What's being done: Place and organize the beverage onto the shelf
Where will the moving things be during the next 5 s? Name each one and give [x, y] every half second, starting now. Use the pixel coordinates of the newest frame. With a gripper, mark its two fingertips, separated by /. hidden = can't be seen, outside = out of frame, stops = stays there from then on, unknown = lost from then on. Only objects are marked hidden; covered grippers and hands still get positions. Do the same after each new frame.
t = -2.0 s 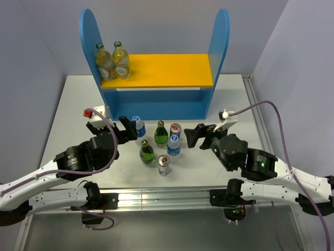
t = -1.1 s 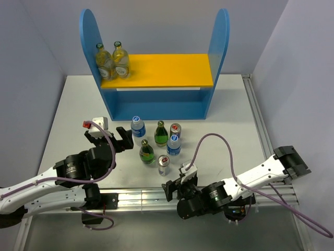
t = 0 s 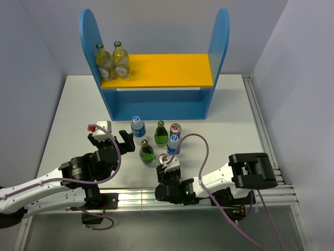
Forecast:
silver and blue energy drink can: [164, 165] [174, 130] [185, 90] [193, 62] hidden [196, 59] stops
water bottle with blue label: [174, 149] [174, 149] [174, 149] [174, 149] [174, 149] [174, 149] [174, 149] [174, 149] [176, 148] [183, 147] [200, 138]
robot's left gripper: [112, 135]/[132, 133] [110, 133]/[131, 130] [103, 133]/[124, 131] [100, 135]/[122, 133] stops
robot's right gripper: [158, 166]/[169, 163] [151, 159]/[163, 155] [173, 92]/[188, 92] [185, 65]/[197, 66] [190, 61]/[202, 63] [186, 66]/[206, 68] [184, 96]/[205, 97] [168, 159]/[185, 153] [165, 152]/[183, 149] [174, 147]/[186, 146] [191, 137]/[203, 139]

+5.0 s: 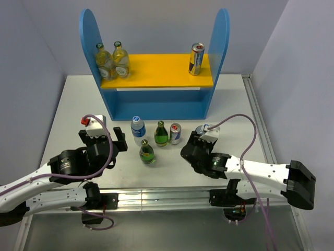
water bottle with blue label: [202, 137] [202, 117] [193, 103] [192, 99] stops
robot's right gripper: [192, 135]/[204, 138] [194, 115]/[205, 119] [186, 105]/[197, 108] [187, 100]/[197, 103] [183, 95]/[198, 102] [183, 96]/[199, 102] [185, 102]/[201, 107] [177, 125]/[195, 129] [171, 151]/[189, 150] [171, 140]/[188, 141] [170, 135]/[184, 135]

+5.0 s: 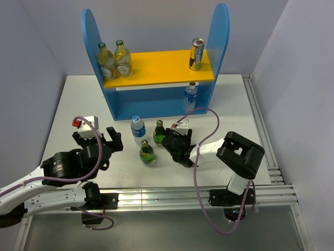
silver and blue energy drink can: [176, 133] [181, 119] [183, 83] [180, 59] [183, 56] stops
robot's left gripper: [98, 136]/[119, 133] [99, 136]/[120, 134] [99, 136]/[121, 134] [100, 136]/[122, 134] [101, 136]/[122, 134] [100, 136]/[122, 134] [106, 136]/[127, 135] [99, 134]/[121, 132] stops
robot's right gripper: [170, 134]/[184, 135] [176, 131]/[187, 131] [173, 78]/[187, 81] [172, 62]/[184, 63] [176, 59]/[189, 61] [168, 69]/[187, 70] [160, 104]/[180, 102] [134, 130]/[151, 122] [125, 134]/[142, 126] [128, 132]/[146, 125] [130, 130]/[146, 125]

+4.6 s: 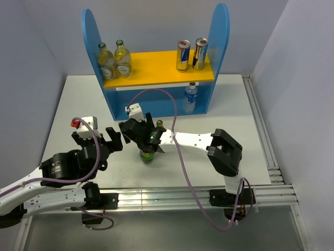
robot's left gripper: [98, 135]/[119, 133] [98, 136]/[120, 133] [99, 136]/[120, 133] [99, 136]/[120, 133] [99, 136]/[121, 134] [100, 136]/[121, 134] [100, 136]/[122, 134] [100, 136]/[122, 134] [100, 136]/[122, 134] [100, 136]/[122, 134] [105, 136]/[126, 134]
robot's right gripper: [129, 133]/[146, 126] [130, 128]/[145, 124] [133, 124]/[144, 121] [142, 103]/[155, 100] [173, 95]/[186, 95] [175, 98]/[187, 99] [173, 98]/[185, 100] [174, 95]/[185, 97] [171, 89]/[187, 93] [171, 92]/[187, 97] [170, 107]/[187, 112]

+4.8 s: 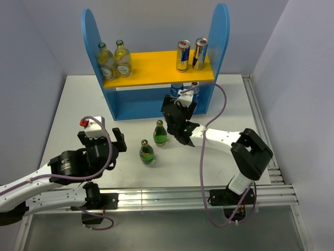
green glass bottle: [147, 152] [147, 152] hidden hidden hidden hidden hidden hidden [127, 101] stops
robot's left gripper: [101, 137]/[122, 134] [126, 140]/[147, 142] [138, 150]/[157, 152] [139, 155]/[157, 155] [140, 149]/[153, 148] [134, 143]/[147, 141] [124, 116]/[137, 113] [119, 104]/[131, 101] [119, 106]/[135, 102] [117, 112]/[134, 108] [134, 136]/[152, 135]
robot's right gripper: [169, 100]/[186, 105] [179, 135]/[196, 139] [189, 155]/[208, 156] [191, 156]/[209, 158] [189, 159]/[208, 159] [189, 159]/[208, 159] [189, 159]/[208, 160] [190, 159]/[209, 160] [190, 159]/[209, 160] [189, 162]/[208, 161] [188, 161]/[207, 161]

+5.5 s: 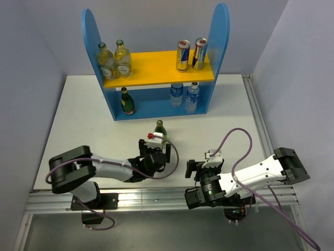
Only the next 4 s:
green glass bottle: [160, 134] [160, 134] hidden hidden hidden hidden [141, 99] stops
robot's left gripper: [150, 145]/[167, 148] [155, 132]/[171, 133] [150, 124]/[163, 125] [138, 103]/[150, 103] [135, 100]/[147, 99] [133, 102]/[148, 101] [132, 108]/[148, 106] [122, 110]/[144, 107] [69, 106]/[89, 101]
robot's right gripper: [188, 161]/[207, 161] [188, 161]/[207, 161] [188, 161]/[207, 161] [188, 161]/[207, 161] [189, 161]/[208, 161] [189, 161]/[208, 161] [188, 162]/[207, 161] [169, 146]/[191, 145] [224, 107]/[242, 105]

